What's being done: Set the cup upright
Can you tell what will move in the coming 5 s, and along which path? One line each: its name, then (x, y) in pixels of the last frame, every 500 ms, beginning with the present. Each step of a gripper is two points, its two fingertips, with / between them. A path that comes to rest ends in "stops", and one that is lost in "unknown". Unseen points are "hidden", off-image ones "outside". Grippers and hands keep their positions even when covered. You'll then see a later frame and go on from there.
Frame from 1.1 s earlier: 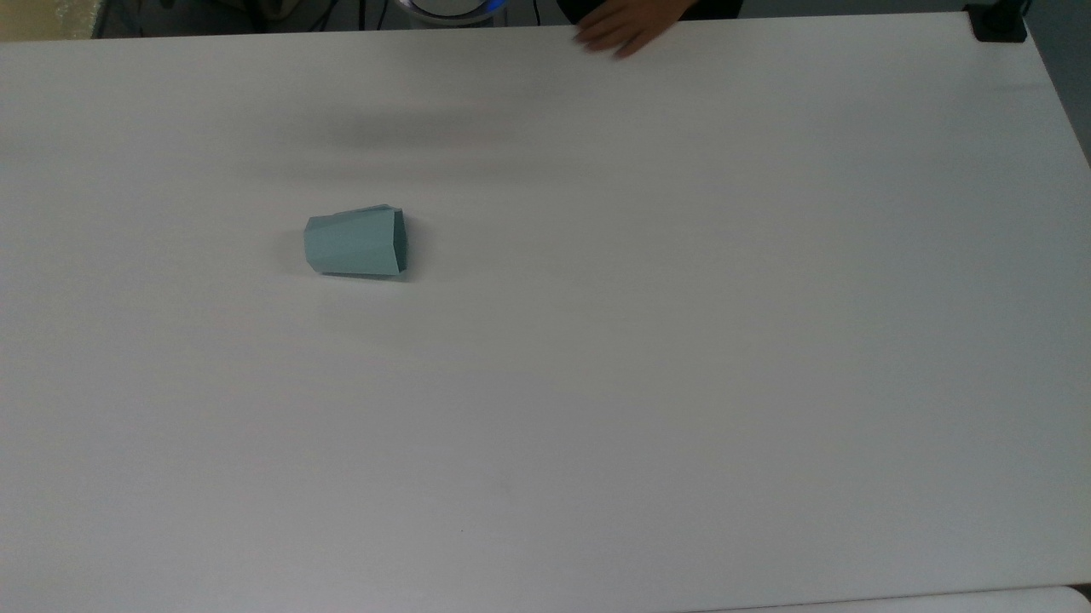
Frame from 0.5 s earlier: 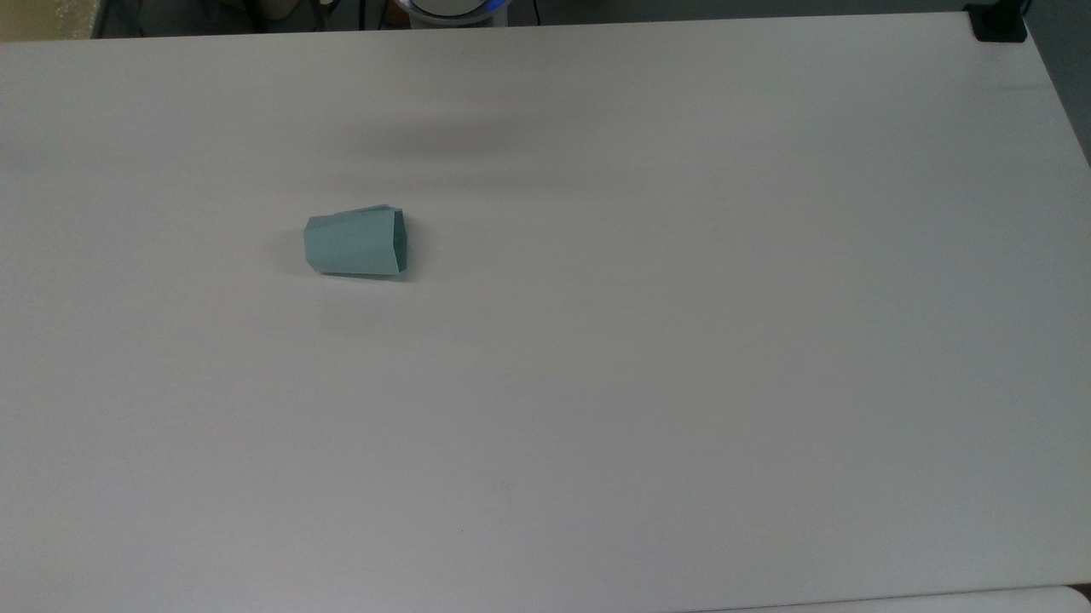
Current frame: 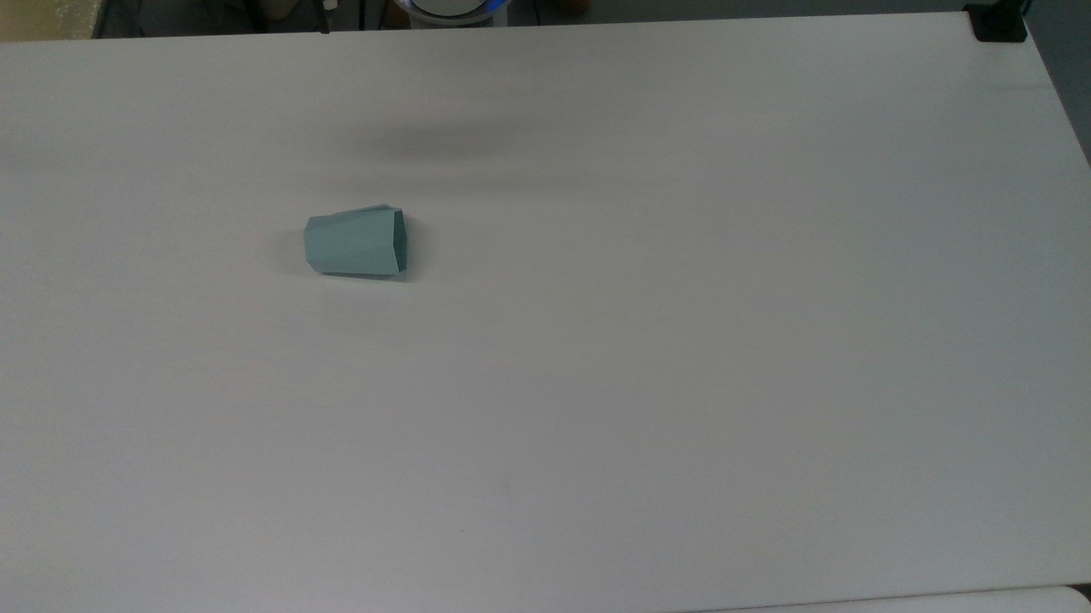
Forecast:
black robot gripper: (211, 10)/(326, 31) (276, 26)/(385, 59) (386, 72)/(468, 114) (433, 135)/(490, 175) (422, 185)/(469, 220) (380, 211)/(427, 245) (353, 215)/(397, 249) (345, 227)/(382, 253) (341, 235)/(357, 246) (338, 237)/(347, 243) (330, 223)/(339, 230)

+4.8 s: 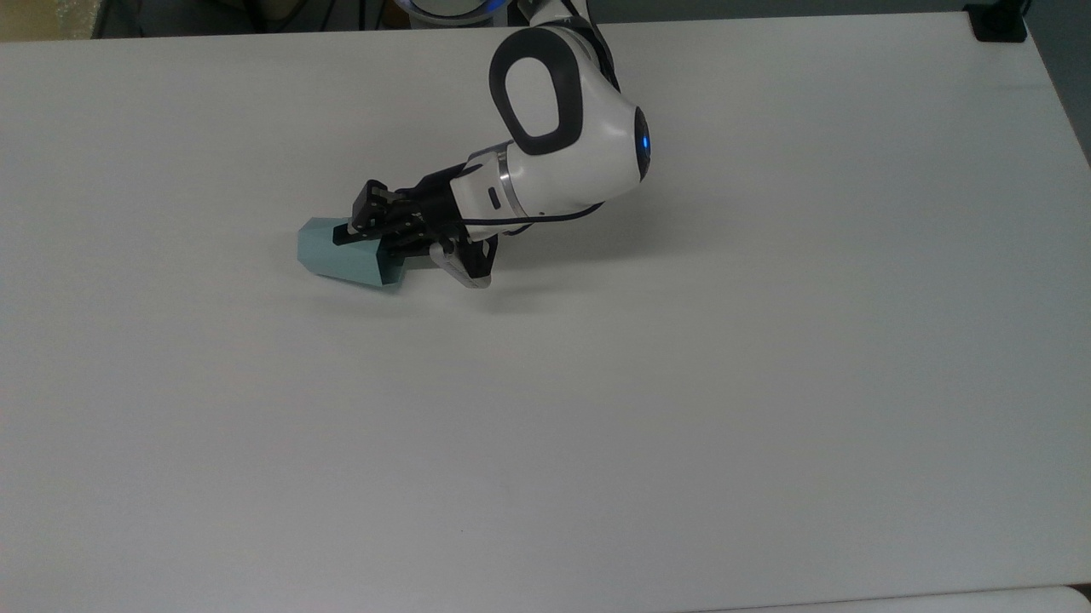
teal faceted cup: (351, 249) (351, 220) (369, 185) (396, 180) (401, 202) (397, 214) (401, 218) (405, 225) stops
black robot gripper: (334, 237)/(343, 243) (325, 205)/(335, 211) (330, 174)/(341, 178) (351, 173)/(362, 175) (359, 193)/(369, 197) (358, 207)/(368, 210) (362, 212)/(372, 216) (366, 220)/(377, 224) (344, 210)/(399, 229) (304, 166)/(388, 190) (280, 134)/(373, 158)

